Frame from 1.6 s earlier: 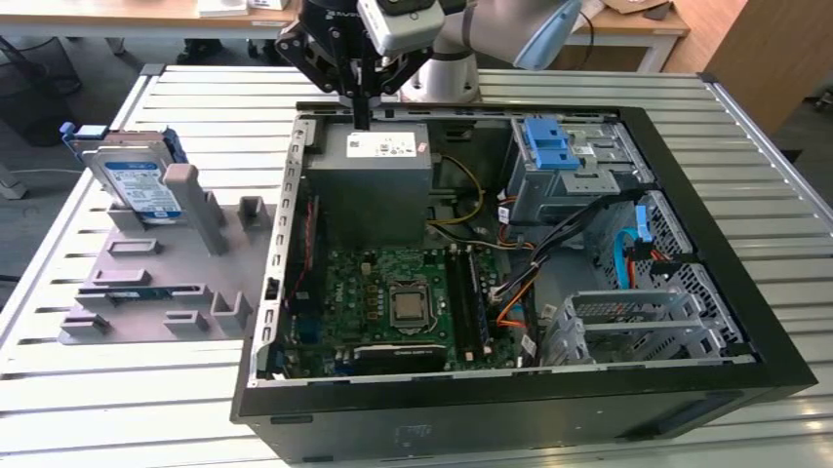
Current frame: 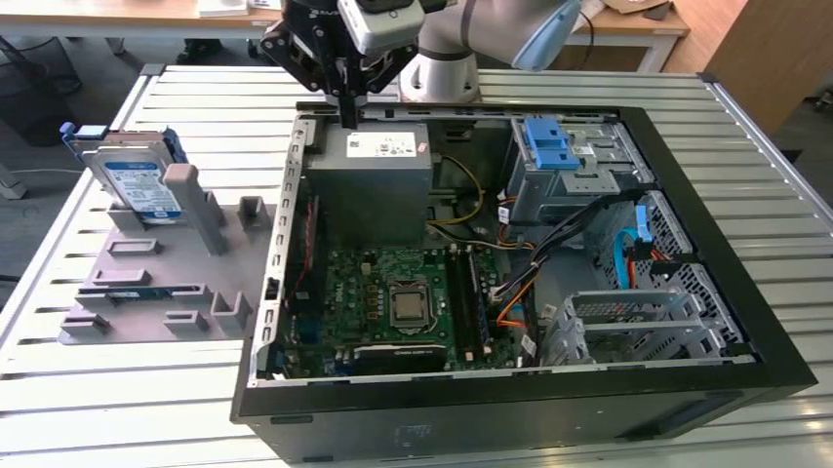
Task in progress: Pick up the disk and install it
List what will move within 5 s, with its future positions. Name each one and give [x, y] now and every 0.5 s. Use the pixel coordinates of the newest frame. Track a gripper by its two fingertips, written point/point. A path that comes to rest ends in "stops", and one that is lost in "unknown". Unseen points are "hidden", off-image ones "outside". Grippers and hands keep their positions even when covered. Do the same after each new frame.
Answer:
gripper: [354, 126]/[354, 126] [351, 126]/[351, 126] [348, 125]/[347, 125] [345, 124]/[345, 124] [345, 124]/[344, 124] [342, 124]/[342, 124] [339, 124]/[339, 124] [336, 123]/[336, 123] stops

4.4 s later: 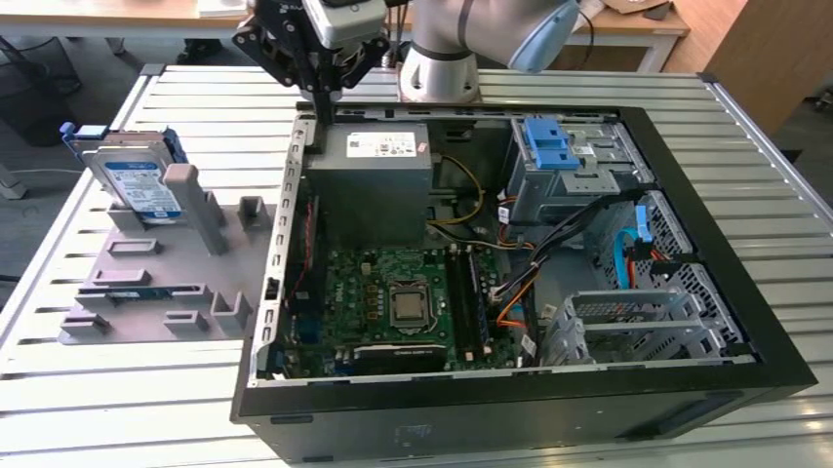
gripper: [331, 122]/[331, 122] [330, 121]/[330, 121] [329, 121]/[328, 121] [326, 120]/[326, 120] [323, 119]/[322, 119] [319, 118]/[319, 118] [317, 116]/[316, 116] [315, 116]/[314, 116] stops

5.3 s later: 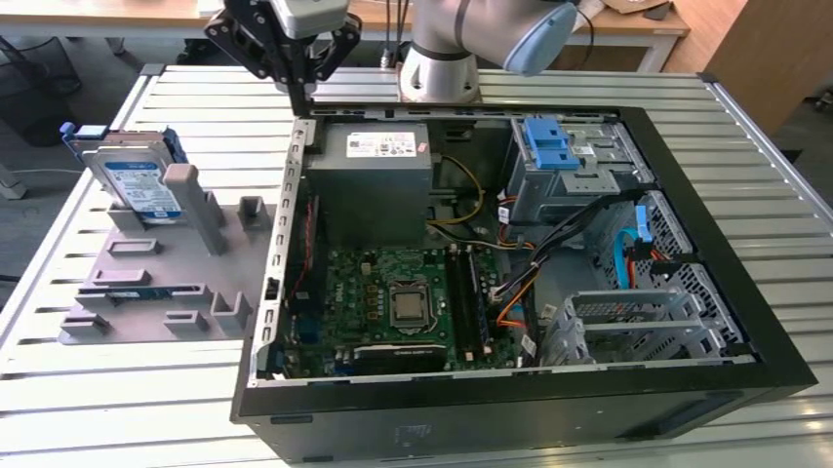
gripper: [308, 114]/[307, 114] [304, 114]/[304, 114] [301, 113]/[300, 113] [298, 113]/[297, 113] [295, 112]/[294, 112] [292, 112]/[292, 112] [289, 111]/[288, 111] [286, 110]/[285, 110] [282, 110]/[282, 110] stops

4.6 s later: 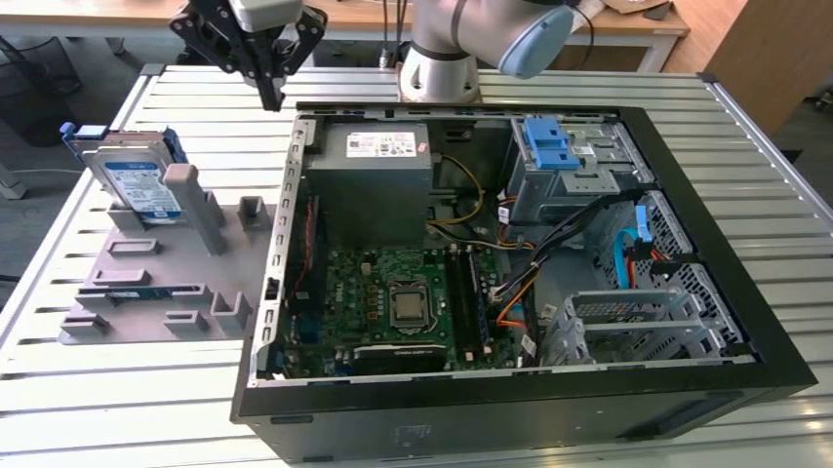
gripper: [278, 109]/[278, 109] [275, 109]/[275, 109] [272, 108]/[272, 108] [269, 108]/[268, 108] [266, 107]/[265, 107] [262, 106]/[261, 106] [257, 105]/[257, 105] [254, 104]/[253, 104] [250, 103]/[249, 103] stops

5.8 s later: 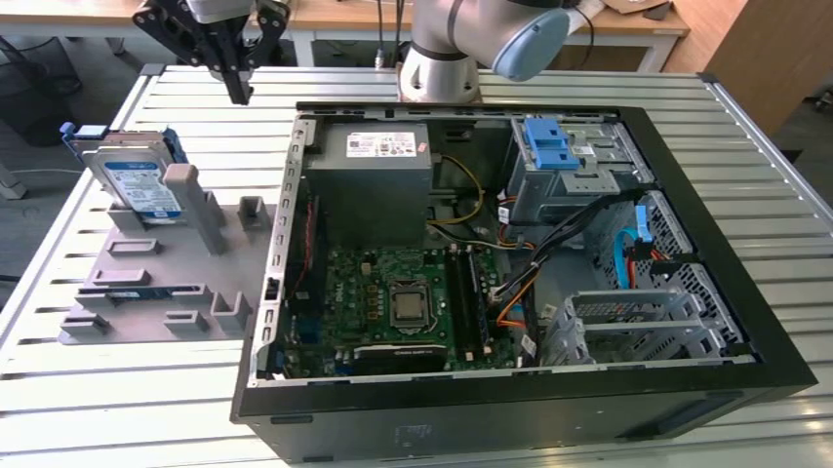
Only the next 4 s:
gripper: [247, 103]/[246, 103] [244, 102]/[243, 102] [240, 102]/[240, 102] [235, 101]/[234, 101] [230, 101]/[230, 100] [227, 100]/[227, 100] [223, 100]/[223, 100] stops

